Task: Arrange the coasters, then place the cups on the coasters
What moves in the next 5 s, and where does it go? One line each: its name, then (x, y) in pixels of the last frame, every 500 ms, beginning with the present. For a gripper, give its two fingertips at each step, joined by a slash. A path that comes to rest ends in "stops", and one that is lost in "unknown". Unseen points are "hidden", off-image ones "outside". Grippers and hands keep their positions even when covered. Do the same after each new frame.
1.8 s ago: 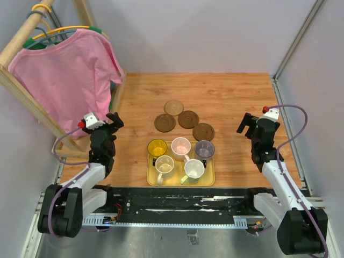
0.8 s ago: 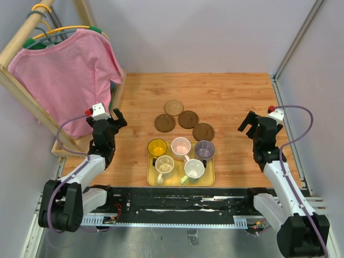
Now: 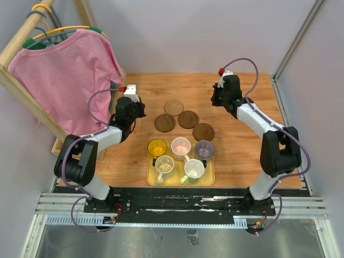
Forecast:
dark brown wooden coaster: (165, 123) (165, 123) (165, 122) (162, 120) (155, 115) stops
dark brown wooden coaster: (188, 119) (188, 119) (188, 119) (190, 118) (195, 114) stops
dark brown wooden coaster: (203, 132) (203, 132) (203, 132) (203, 132) (203, 132) (203, 132) (203, 132) (203, 132) (208, 125) (215, 117) (218, 112)
robot's left gripper: (144, 105)/(144, 105) (163, 115)/(163, 115) (167, 122)/(167, 122) (163, 118)/(163, 118) (153, 111)/(153, 111) (151, 113)/(154, 113) (145, 117)/(158, 114) (145, 118)/(158, 116) (144, 117)/(158, 114) (145, 111)/(158, 108) (147, 107)/(160, 105)
robot's right gripper: (211, 99)/(211, 99) (191, 114)/(191, 114) (188, 122)/(189, 122) (189, 118)/(190, 118) (196, 111)/(197, 111) (200, 111)/(203, 111) (208, 131)/(208, 131) (205, 133)/(205, 133) (216, 120)/(217, 120) (219, 110)/(220, 110) (209, 103)/(219, 103)

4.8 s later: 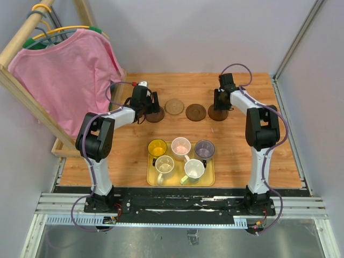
robot's left gripper: (146, 109)/(159, 107) (155, 102)/(167, 100) (164, 101)/(174, 99) (164, 104)/(174, 102) stops
robot's right gripper: (215, 109)/(221, 109) (189, 94)/(198, 93) (178, 99)/(186, 99) (177, 101)/(184, 101) (177, 104)/(184, 105) (177, 106)/(183, 106) (177, 105)/(183, 106) (178, 105)/(183, 106) stops

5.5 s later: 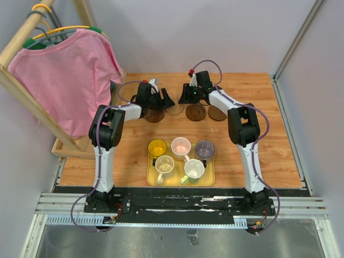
robot's right gripper: (179, 103)/(183, 103) (178, 103)/(183, 103) (178, 105)/(183, 105) (178, 105)/(183, 105) (178, 105)/(183, 105) (178, 105)/(183, 105) (177, 105)/(182, 105) (177, 106)/(178, 106) stops

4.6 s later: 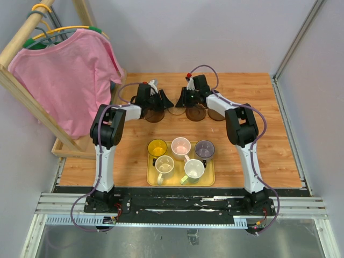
light woven coaster: (177, 107) (179, 106) (182, 106) (182, 106) (182, 106) (182, 106) (182, 106) (181, 105) (181, 97) (210, 97) (231, 107)
robot's left gripper: (169, 107)/(174, 105) (171, 108)/(175, 107) (174, 109)/(177, 107) (174, 110)/(178, 108) (174, 110)/(178, 108) (174, 110)/(178, 108) (174, 110)/(178, 108) (173, 109)/(178, 107) (169, 105)/(176, 103) (159, 110)/(168, 108) (149, 116)/(159, 115)
robot's right gripper: (176, 107)/(178, 107) (176, 107)/(178, 107) (178, 104)/(182, 104) (191, 97)/(195, 98) (189, 102)/(192, 103) (188, 101)/(190, 102) (188, 103)/(190, 104) (188, 101)/(188, 102) (188, 91)/(188, 91) (219, 95)/(219, 96) (243, 106)/(243, 107)

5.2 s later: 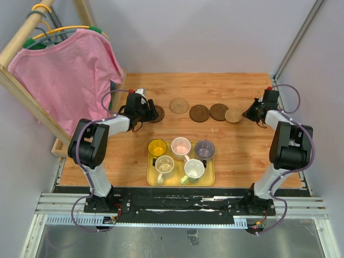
light woven coaster: (234, 114) (226, 113) (226, 113) (226, 113) (226, 113) (230, 113) (236, 112) (240, 112) (240, 112) hidden hidden
robot's left gripper: (149, 116)/(158, 115) (148, 116)/(158, 115) (148, 116)/(158, 115) (148, 116)/(158, 115) (148, 117)/(158, 116) (148, 117)/(158, 116) (148, 117)/(158, 116) (148, 115)/(158, 113) (148, 115)/(157, 114) (148, 110)/(154, 109) (146, 109)/(153, 108)
robot's right gripper: (244, 115)/(244, 115) (247, 116)/(249, 117) (225, 100)/(234, 102) (215, 103)/(222, 102) (213, 109)/(214, 109) (217, 112)/(217, 112) (226, 113)/(226, 113) (225, 108)/(225, 108) (191, 95)/(192, 95) (180, 109)/(180, 109) (172, 113)/(172, 113)

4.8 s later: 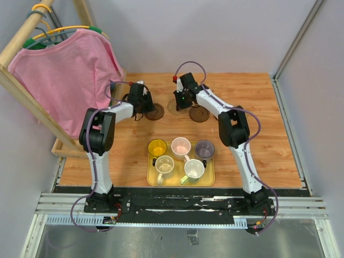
light woven coaster: (177, 107) (173, 110) (171, 111) (173, 109) (173, 109) (173, 109) (173, 109) (172, 109) stops
robot's left gripper: (147, 110)/(154, 108) (144, 110)/(150, 108) (141, 112)/(148, 110) (143, 111)/(150, 109) (147, 102)/(153, 100) (173, 102)/(173, 102) (177, 107)/(177, 107) (176, 110)/(176, 110) (173, 113)/(173, 113) stops
robot's right gripper: (176, 110)/(177, 110) (168, 115)/(168, 115) (168, 115)/(168, 115) (166, 112)/(171, 110) (176, 104)/(176, 104) (196, 109)/(196, 109) (198, 112)/(198, 111) (197, 114)/(197, 113) (194, 112)/(194, 112) (190, 109)/(191, 109) (189, 107)/(189, 107)

